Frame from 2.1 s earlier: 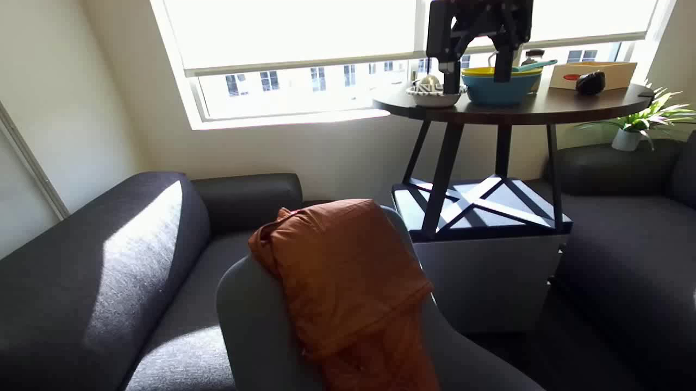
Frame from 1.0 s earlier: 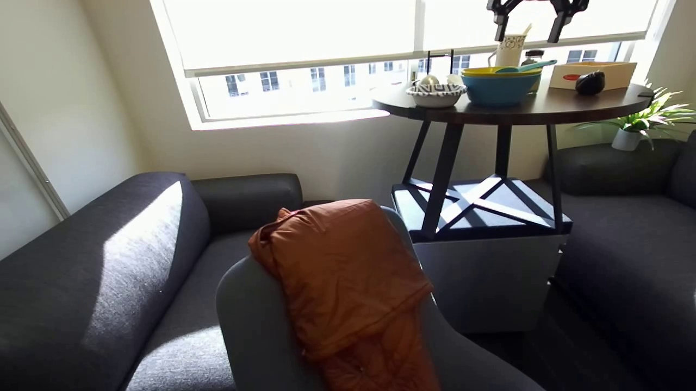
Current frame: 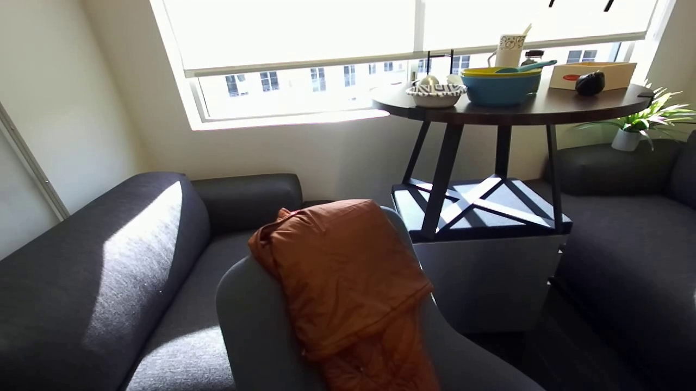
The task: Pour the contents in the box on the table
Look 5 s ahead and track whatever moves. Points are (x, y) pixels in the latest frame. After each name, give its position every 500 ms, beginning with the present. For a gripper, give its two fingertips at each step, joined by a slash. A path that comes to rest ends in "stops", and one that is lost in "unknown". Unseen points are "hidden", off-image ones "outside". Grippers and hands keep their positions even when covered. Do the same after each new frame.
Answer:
wooden box with red logo: (593, 75) (593, 75) (593, 75) (593, 75) (593, 75) (593, 75) (594, 75) (596, 73) (599, 60) (595, 17) (582, 16)
gripper: (604, 11)/(553, 8) (638, 21)/(592, 17) (643, 31)/(603, 27) (646, 43)/(605, 41) (652, 54)/(610, 54) (641, 65)/(606, 64) (632, 72)/(616, 72) (624, 71)/(621, 71) (628, 57)/(625, 57) (623, 7)/(620, 7) (598, 4)/(595, 4)

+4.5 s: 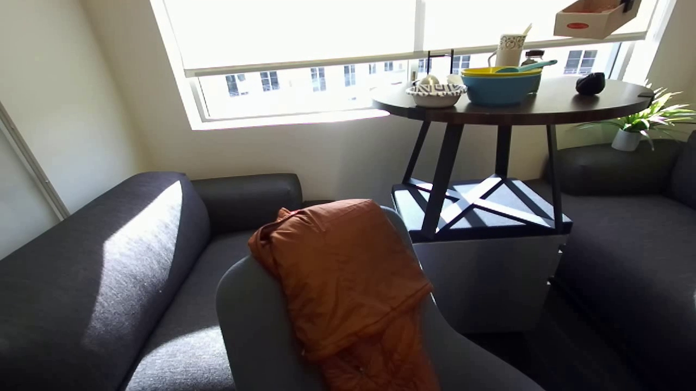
wooden box with red logo: (596, 17) (583, 16) (570, 15) (572, 15) (580, 15) (581, 14) (583, 13) (582, 18) (582, 15) stops
green cylinder block: hidden hidden (574, 15) (583, 12) (593, 8) (594, 6) (594, 5) (591, 16) (581, 40) (571, 65) (562, 87)
orange-red block: hidden hidden (556, 17) (562, 18) (568, 21) (567, 22) (569, 21) (567, 29) (568, 27) stops
gripper: (625, 9)/(622, 9) (597, 3)/(594, 4) outside/(589, 0) outside outside outside outside outside outside outside outside

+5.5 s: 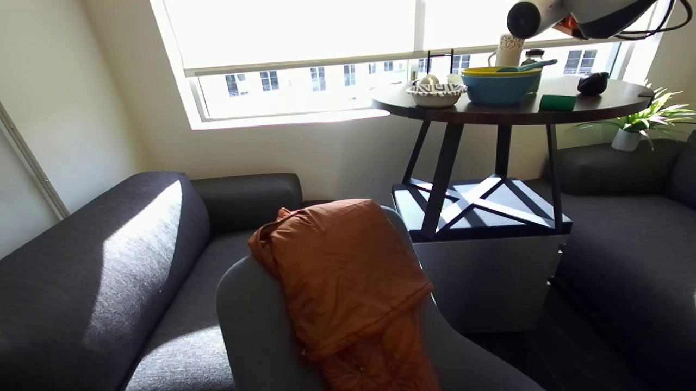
wooden box with red logo: (582, 10) (585, 9) (590, 11) (596, 11) (605, 9) (615, 6) (614, 11) (597, 31) (605, 45) (610, 54) (597, 60)
green cylinder block: (558, 103) (500, 334) hidden hidden hidden hidden hidden hidden hidden hidden hidden
orange-red block: (569, 22) hidden (537, 83) stops
plain wooden block: hidden hidden (554, 83) (588, 99) stops
gripper: outside outside outside outside outside outside outside (622, 14)/(619, 15) (641, 36)/(637, 36) (642, 46)/(639, 47) (620, 56)/(618, 56)

